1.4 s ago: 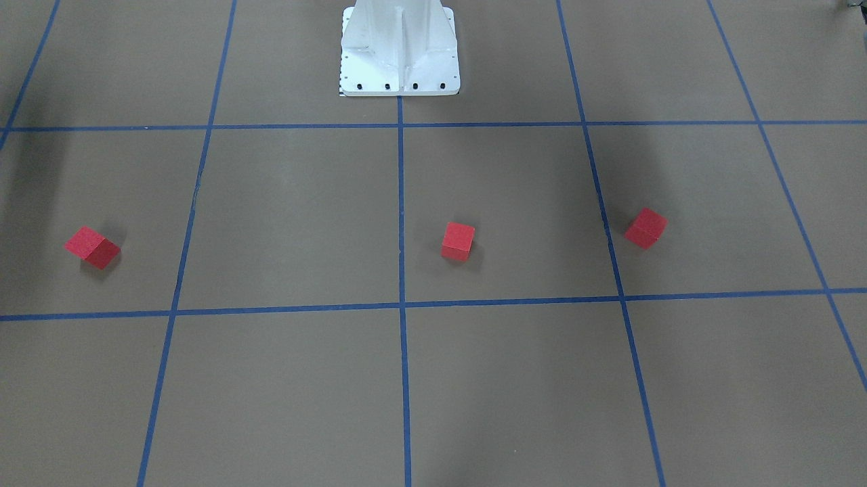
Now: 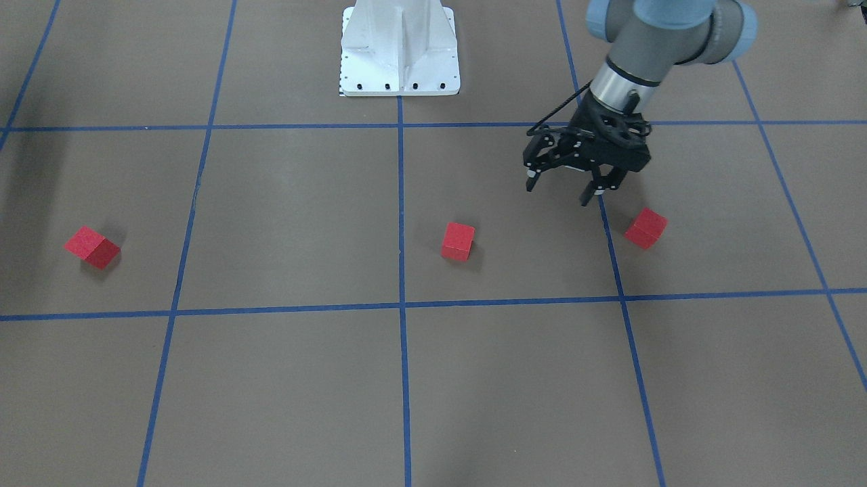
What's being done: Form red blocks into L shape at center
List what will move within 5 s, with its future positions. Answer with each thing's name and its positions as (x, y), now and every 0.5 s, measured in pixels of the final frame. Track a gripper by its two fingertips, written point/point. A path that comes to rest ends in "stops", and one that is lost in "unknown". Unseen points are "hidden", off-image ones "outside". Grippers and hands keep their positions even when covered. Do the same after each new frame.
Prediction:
red block: (458, 241) (458, 241) (458, 241) (458, 241) (458, 241) (456, 241) (449, 241) (434, 243) (405, 249) stops
robot's left gripper: (573, 203)/(523, 189) (506, 211)/(458, 198) (485, 226)/(438, 215) (482, 231)/(435, 221) (478, 235)/(432, 225) (480, 241)/(435, 232) (467, 243)/(432, 236) (450, 242)/(422, 238) (416, 250)/(388, 250) (416, 253)/(388, 254) (422, 254)/(394, 255)

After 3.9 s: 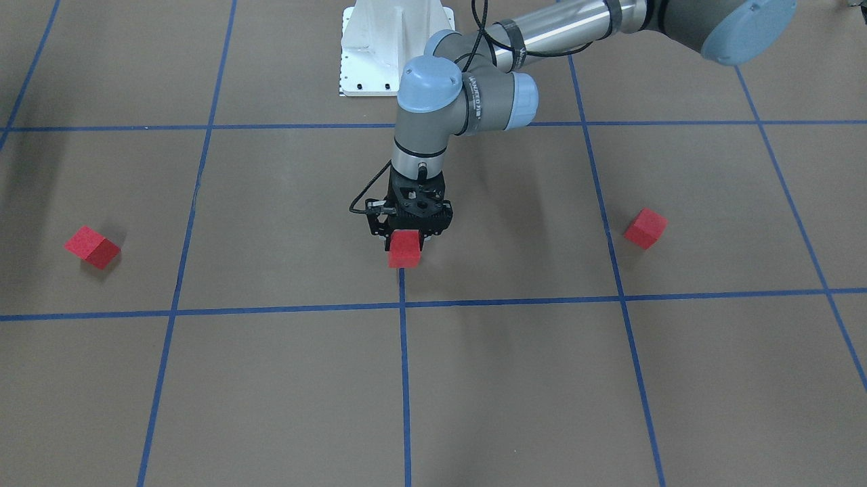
robot's left gripper: (418, 249)/(390, 248) (415, 253)/(387, 253) (421, 254)/(394, 255) (432, 252)/(386, 253) (445, 250)/(394, 250) (552, 250)/(498, 249) (625, 251)/(569, 250) (634, 251)/(578, 250) stops
robot's right gripper: outside outside outside outside outside (5, 205)/outside (90, 208)/(43, 240) (102, 218)/(56, 250) (105, 226)/(59, 258) (111, 230)/(68, 261) (109, 239)/(84, 258)

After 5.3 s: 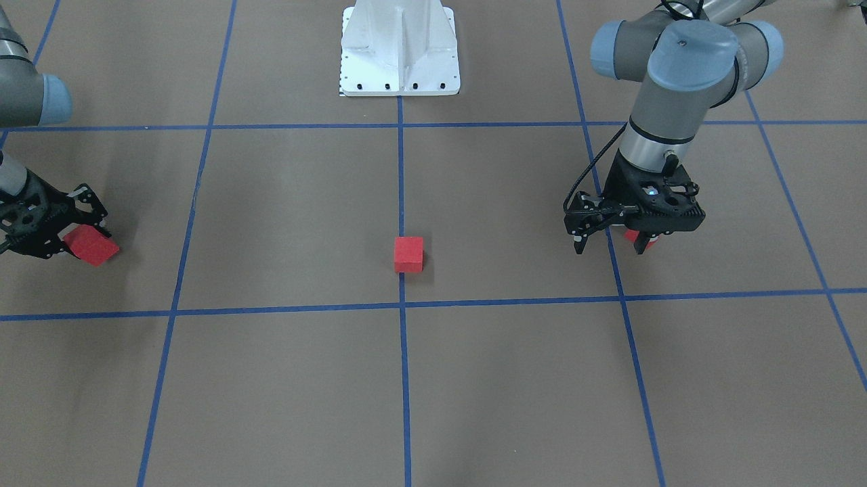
red block: (91, 245) (135, 241) (196, 232) (295, 211) (368, 197) (393, 196) (408, 198) (408, 205) (408, 213) (407, 218) (405, 221)
robot's left gripper: (635, 251)/(580, 251) (657, 255)/(600, 252) (721, 257)/(662, 251) (739, 256)/(680, 251) (742, 259)/(684, 254) (743, 268)/(687, 263) stops
robot's right gripper: (107, 237)/(82, 255) (122, 231)/(95, 249) (221, 227)/(194, 242) (327, 214)/(299, 223) (392, 187)/(364, 191) (422, 185)/(395, 187) (419, 199)/(393, 199) (418, 208)/(391, 208) (421, 217)/(395, 218) stops

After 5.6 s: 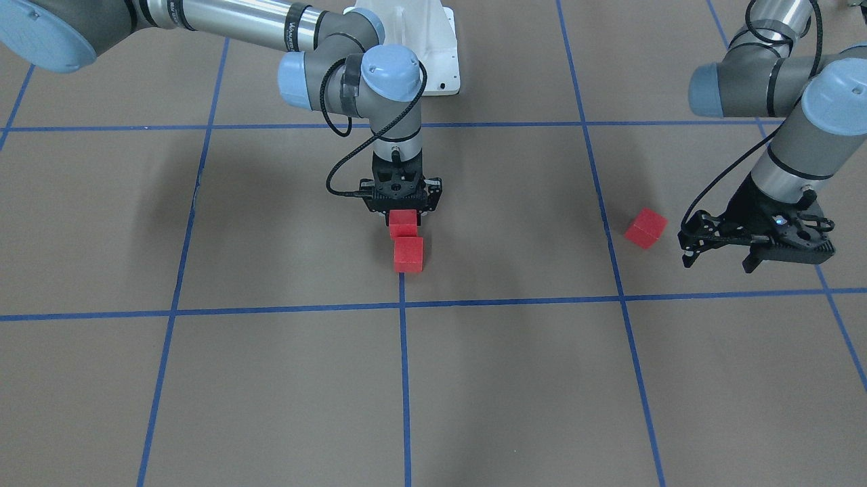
robot's left gripper: (744, 269)/(687, 263) (743, 269)/(687, 263) (742, 268)/(686, 264) (717, 254)/(666, 249) (702, 227)/(657, 228) (696, 221)/(648, 216) (672, 227)/(624, 213) (674, 233)/(627, 215) (678, 238)/(631, 221) (674, 237)/(628, 220) (669, 238)/(623, 221)
robot's right gripper: (417, 224)/(390, 225) (420, 224)/(383, 225) (427, 224)/(380, 226) (411, 227)/(360, 229) (367, 237)/(314, 237) (349, 243)/(296, 244) (326, 247)/(271, 252) stops

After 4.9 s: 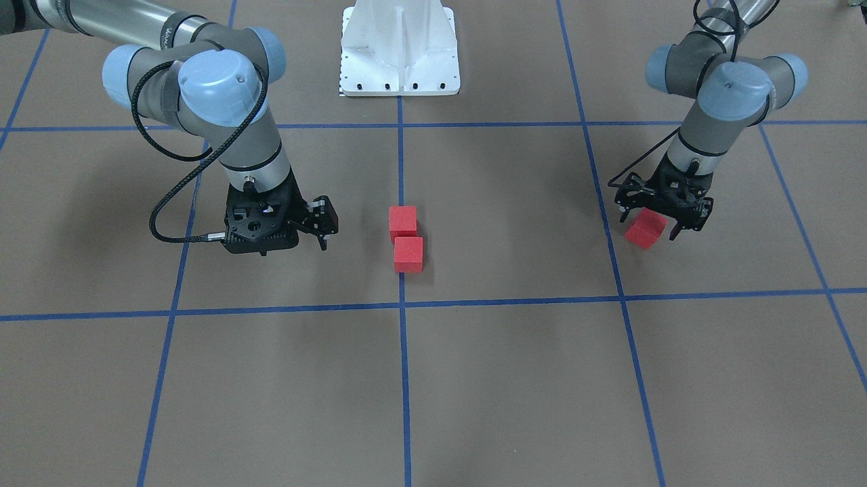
red block: (646, 227) (645, 229) (643, 231) (633, 227) (611, 228) (568, 239) (525, 249) (489, 257) (473, 256) (458, 256) (449, 253)
robot's left gripper: (669, 237)/(624, 221) (666, 239)/(622, 223) (657, 243)/(621, 230) (647, 240)/(621, 230) (622, 237)/(594, 233) (594, 225)/(570, 237) (546, 232)/(537, 254) (501, 255)/(500, 280) (486, 254)/(486, 279) (469, 247)/(469, 271) (454, 243)/(454, 267)
robot's right gripper: (322, 247)/(267, 253) (322, 247)/(267, 252) (319, 247)/(265, 252) (318, 248)/(264, 253) (311, 251)/(256, 256) (259, 261)/(201, 269) (185, 249)/(126, 264) (169, 231)/(110, 247) stops

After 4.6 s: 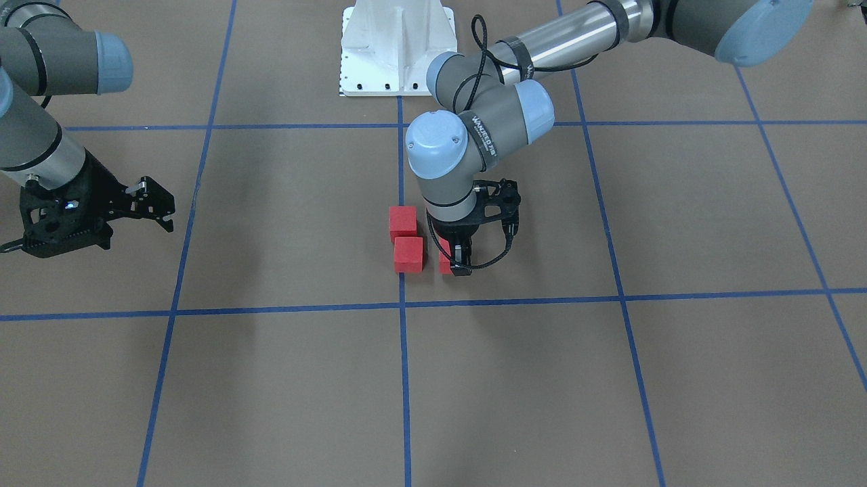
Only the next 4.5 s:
red block: (454, 256) (447, 253) (440, 250) stops
robot's left gripper: (463, 246)/(463, 271) (453, 241)/(452, 266) (448, 238)/(448, 262) (446, 236)/(445, 260) (448, 231)/(446, 263) (450, 227)/(448, 268) (459, 226)/(455, 266) (480, 223)/(473, 259) (473, 238)/(472, 239) (466, 238)/(466, 238)

